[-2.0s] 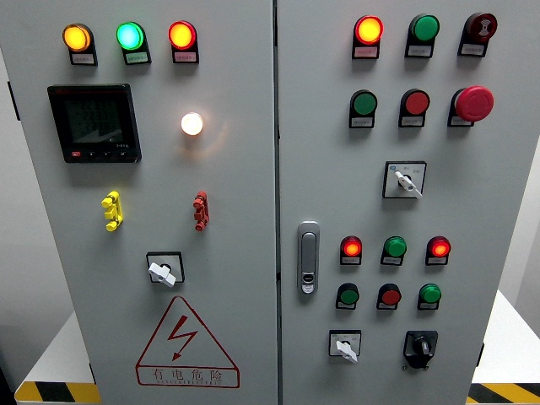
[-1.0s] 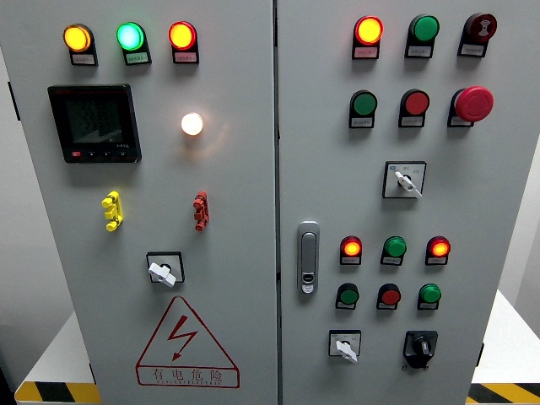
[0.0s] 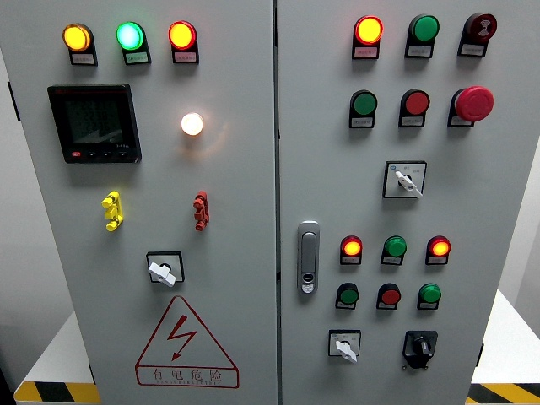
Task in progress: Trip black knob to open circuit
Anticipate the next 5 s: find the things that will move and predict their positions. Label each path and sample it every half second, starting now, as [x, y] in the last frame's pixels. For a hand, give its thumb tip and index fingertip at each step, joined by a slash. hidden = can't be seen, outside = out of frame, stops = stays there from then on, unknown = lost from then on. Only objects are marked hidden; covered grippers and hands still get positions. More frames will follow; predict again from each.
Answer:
grey robot hand: outside outside outside outside outside [459, 403]/[472, 394] [447, 403]/[460, 382] [425, 403]/[438, 371] [423, 399]/[435, 367] [419, 391]/[431, 359] [415, 390]/[430, 359]

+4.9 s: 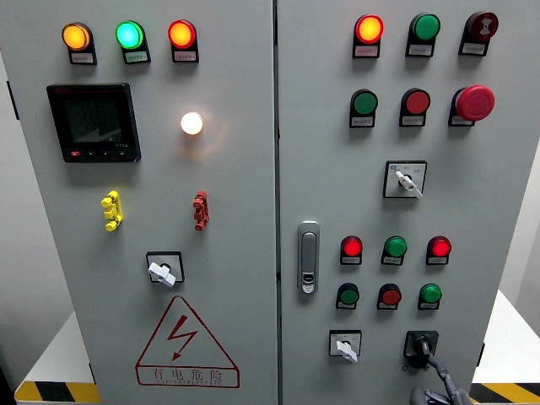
black rotary knob: [421, 351] [419, 351] [414, 350] [413, 350] [412, 350] [411, 349] [408, 349] [407, 348] [411, 350] [416, 350] [418, 351]
grey robot hand: [416, 390]/[430, 359] [412, 390]/[428, 359] [403, 393]/[420, 362] [401, 392]/[418, 361] [401, 391]/[418, 361] [399, 390]/[417, 360] [398, 388]/[415, 359] [397, 386]/[415, 359] [401, 388]/[418, 360] [409, 389]/[425, 360] [420, 396]/[433, 366]

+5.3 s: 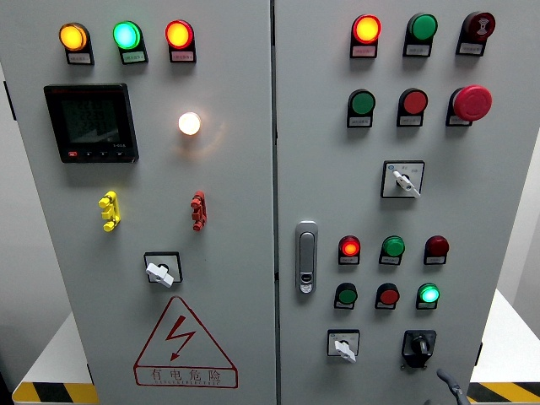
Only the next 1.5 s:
grey robot hand: [428, 402]/[440, 372] [440, 403]/[451, 385] [449, 403]/[461, 394] outside

